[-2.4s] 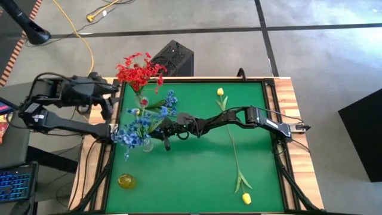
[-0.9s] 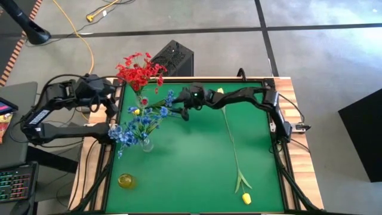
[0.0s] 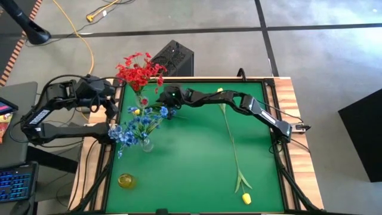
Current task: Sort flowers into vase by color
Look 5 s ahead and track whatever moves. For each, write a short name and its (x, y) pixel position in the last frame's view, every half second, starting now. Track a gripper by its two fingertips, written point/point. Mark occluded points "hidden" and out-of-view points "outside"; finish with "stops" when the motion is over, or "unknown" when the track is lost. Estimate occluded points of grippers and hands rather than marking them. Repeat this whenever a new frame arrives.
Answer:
blue flower sprig: (160, 106) (160, 106) (161, 106) (172, 107) (182, 108) (184, 108) (185, 109) (186, 110) (187, 110) (189, 109) (191, 108)
robot's right gripper: (156, 110)/(157, 102) (161, 109)/(162, 102) (164, 108)/(164, 108) (176, 109)/(176, 108) (193, 111)/(193, 111) (197, 123)/(197, 121) (179, 112)/(179, 106) (180, 115)/(180, 107) (186, 114)/(187, 107) (194, 109)/(194, 109) (203, 112)/(203, 111)

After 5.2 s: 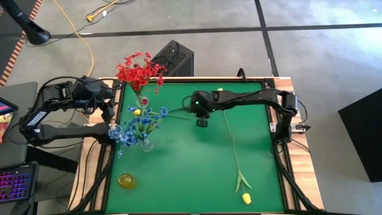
blue flower sprig: (192, 108) (195, 107) (202, 109) (220, 118) (223, 126) (224, 128) (224, 128) (220, 127) (206, 125) (187, 127) (173, 135)
robot's left gripper: (114, 98)/(118, 103) (114, 97)/(118, 103) (114, 97)/(118, 103) (114, 97)/(118, 103) (116, 96)/(119, 102) (116, 98)/(119, 103) (118, 101)/(120, 107) (118, 109)/(120, 115) (124, 113)/(126, 118) stops
robot's right gripper: (195, 114)/(196, 110) (198, 117)/(199, 110) (209, 113)/(209, 112) (234, 130)/(234, 129) (235, 130)/(234, 124) (228, 139)/(234, 134) (222, 145)/(229, 141) (224, 143)/(228, 141) (219, 137)/(219, 136) (182, 142)/(182, 141) (169, 149)/(169, 149)

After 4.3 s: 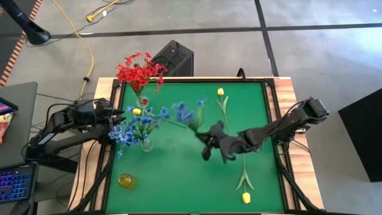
blue flower sprig: (193, 123) (179, 132) (164, 141) (152, 146) (145, 139) (143, 135) (140, 131) (139, 127) (143, 126) (148, 125) (148, 124)
robot's right gripper: (196, 134)/(197, 134) (177, 152)/(177, 151) (156, 148)/(156, 147) (144, 145)/(144, 145) (143, 141)/(143, 140) (142, 140)/(142, 139) (143, 137)/(143, 136) (143, 138)/(143, 135) (144, 141)/(144, 134) (155, 140)/(155, 130) (164, 139)/(164, 129)

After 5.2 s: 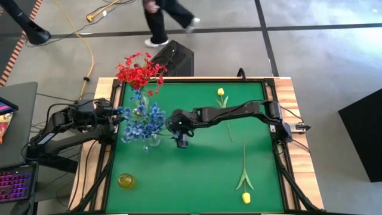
yellow tulip: (224, 112) (224, 111) (224, 111) (223, 111) (222, 104) (211, 97) (188, 121) (159, 157) (137, 169) (126, 171) (125, 170)
robot's left gripper: (124, 113)/(126, 118) (124, 113)/(126, 118) (124, 113)/(126, 118) (124, 113)/(126, 118) (124, 113)/(126, 118) (124, 113)/(126, 118) (124, 113)/(126, 118) (124, 113)/(126, 119) (126, 131)/(124, 137) stops
robot's right gripper: (171, 138)/(171, 129) (200, 128)/(201, 120) (221, 115)/(228, 110) (222, 119)/(227, 117) (226, 111)/(226, 111) (214, 102)/(214, 102) (193, 131)/(193, 131) (161, 162)/(161, 161) (139, 173)/(139, 172) (127, 173)/(127, 173) (126, 171)/(126, 171)

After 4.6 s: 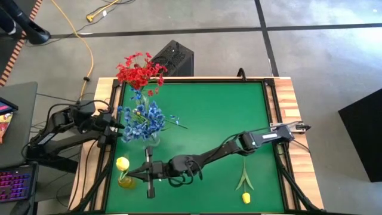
yellow tulip: (124, 171) (125, 169) (125, 167) (125, 168) (121, 163) (116, 158) (114, 151) (115, 143) (115, 137) (116, 135) (119, 127)
robot's left gripper: (125, 129)/(124, 135) (125, 128)/(124, 134) (125, 126)/(125, 132) (125, 127)/(124, 133) (114, 136)/(110, 142) (110, 143)/(105, 149) (107, 148)/(101, 154) (111, 137)/(106, 144) (116, 140)/(110, 146) (115, 138)/(109, 144) (107, 147)/(100, 152)
robot's right gripper: (127, 174)/(127, 174) (126, 171)/(126, 171) (127, 172)/(127, 172) (126, 171)/(126, 171) (125, 166)/(125, 166) (124, 161)/(124, 161) (124, 154)/(124, 154) (124, 154)/(124, 154) (123, 143)/(123, 143) (122, 142)/(122, 142) (122, 137)/(122, 137)

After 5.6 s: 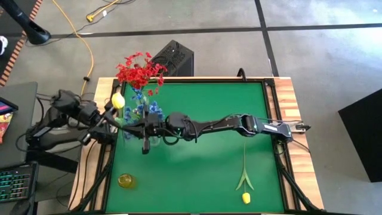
yellow tulip: (121, 116) (121, 114) (126, 112) (112, 119) (95, 124) (94, 146) (95, 170) (99, 188) (105, 188) (112, 176) (113, 172)
robot's left gripper: (120, 129)/(115, 135) (126, 128)/(121, 134) (124, 130)/(123, 131) (121, 130)/(121, 130) (107, 138)/(107, 138) (98, 158)/(98, 158) (105, 177)/(105, 177) (110, 190)/(110, 190) (115, 191)/(115, 191) (118, 182)/(118, 182) (120, 179)/(120, 179)
robot's right gripper: (122, 129)/(122, 129) (122, 124)/(122, 124) (122, 123)/(123, 121) (122, 132)/(122, 124) (131, 141)/(130, 128) (140, 140)/(139, 127) (142, 139)/(141, 127) (142, 140)/(141, 127) (142, 144)/(141, 131) stops

